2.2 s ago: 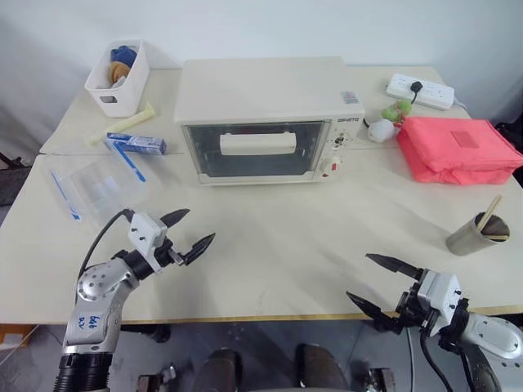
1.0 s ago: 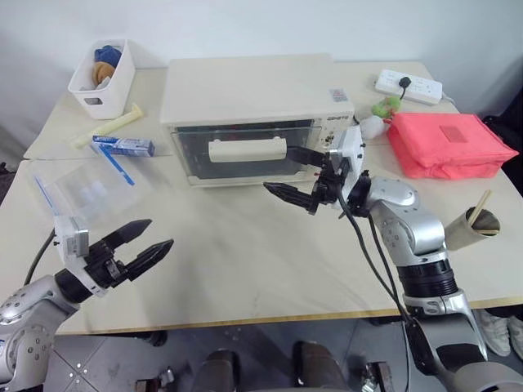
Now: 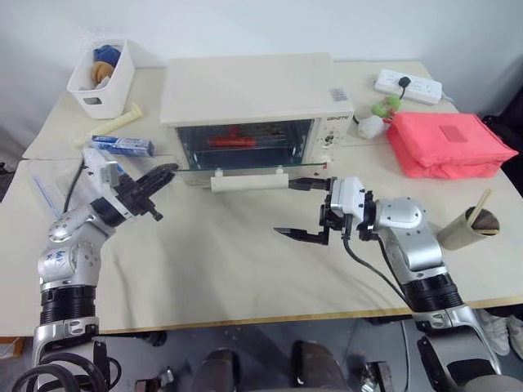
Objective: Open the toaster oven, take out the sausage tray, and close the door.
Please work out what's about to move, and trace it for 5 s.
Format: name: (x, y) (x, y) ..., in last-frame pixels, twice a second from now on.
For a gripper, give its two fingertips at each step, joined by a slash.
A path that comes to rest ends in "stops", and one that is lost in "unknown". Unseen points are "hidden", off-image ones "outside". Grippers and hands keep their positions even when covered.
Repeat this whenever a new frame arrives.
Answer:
glass toaster oven door with white handle: (249, 174) (256, 196) (256, 211) (252, 211) (243, 213) stops
ridged metal baking tray: (245, 135) (253, 134) (253, 134) (248, 133) (235, 134) (234, 134) (230, 137) (231, 144) (237, 143) (235, 142) (234, 147)
straight red sausage: (232, 142) (239, 141) (240, 141) (234, 141) (222, 142) (220, 142) (216, 146) (217, 157) (222, 156) (221, 155) (220, 161)
curved red sausage: (233, 130) (240, 129) (241, 129) (236, 129) (224, 130) (222, 130) (218, 132) (219, 137) (225, 136) (223, 135) (222, 141)
left gripper: (178, 165)/(175, 173) (202, 191)/(202, 196) (208, 210)/(213, 217) (179, 212)/(198, 231) (170, 200)/(194, 222) (177, 163)/(200, 187) (178, 149)/(200, 172) (169, 158)/(194, 176) (168, 170)/(191, 188) (175, 162)/(198, 182) (180, 149)/(203, 169)
right gripper: (284, 184)/(273, 229) (319, 193)/(303, 234) (332, 188)/(313, 226) (266, 143)/(252, 181) (254, 127)/(245, 157) (244, 142)/(242, 150) (241, 153)/(240, 160) (245, 180)/(245, 190) (250, 146)/(248, 174) (251, 150)/(250, 163) (250, 159)/(250, 165)

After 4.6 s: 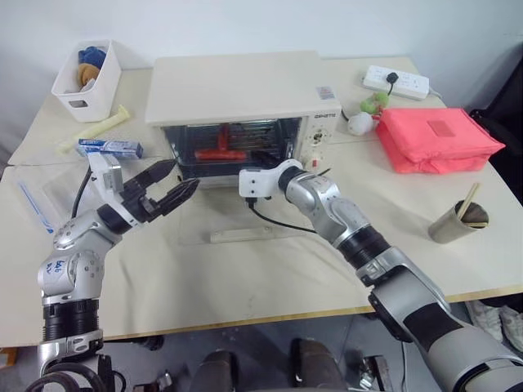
glass toaster oven door with white handle: (240, 212) (239, 213) (244, 212) (248, 212) (246, 212) (246, 212) (249, 211) (253, 211) (254, 176) (257, 151) (261, 150)
ridged metal baking tray: (235, 142) (234, 149) (237, 174) (239, 198) (228, 204) (211, 224) (167, 246) (110, 243) (96, 243) (128, 240) (191, 238)
straight red sausage: (221, 154) (220, 163) (225, 191) (230, 219) (222, 226) (208, 250) (173, 274) (128, 267) (115, 265) (141, 263) (192, 259)
curved red sausage: (223, 135) (222, 142) (223, 166) (224, 189) (214, 195) (198, 216) (152, 243) (90, 257) (74, 264) (105, 257) (168, 244)
left gripper: (177, 160)/(199, 180) (181, 146)/(204, 166) (188, 174)/(198, 185) (194, 201)/(191, 204) (190, 203)/(188, 208) (177, 223)/(175, 229) (133, 255)/(134, 262) (83, 267)/(87, 274) (71, 269)/(75, 275) (100, 258)/(103, 264) (163, 243)/(163, 248)
right gripper: (251, 153)/(250, 161) (250, 161)/(250, 167) (255, 183)/(256, 189) (260, 206)/(262, 212) (252, 209)/(255, 215) (258, 211)/(260, 232) (295, 209)/(293, 241) (309, 218)/(308, 227) (303, 185)/(304, 189) (315, 162)/(314, 171) (348, 195)/(339, 216)

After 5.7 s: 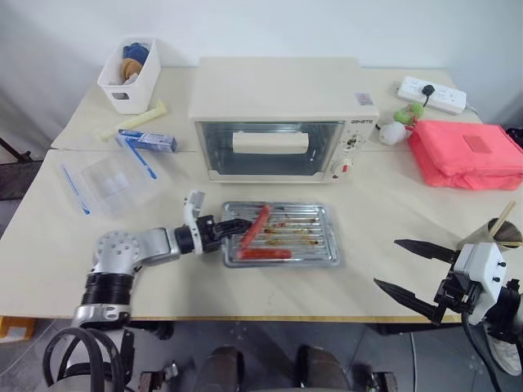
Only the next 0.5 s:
glass toaster oven door with white handle: (268, 149) (257, 150)
straight red sausage: (264, 254) (270, 263)
curved red sausage: (256, 226) (270, 238)
left gripper: (252, 222)/(248, 226) (233, 230)/(229, 234)

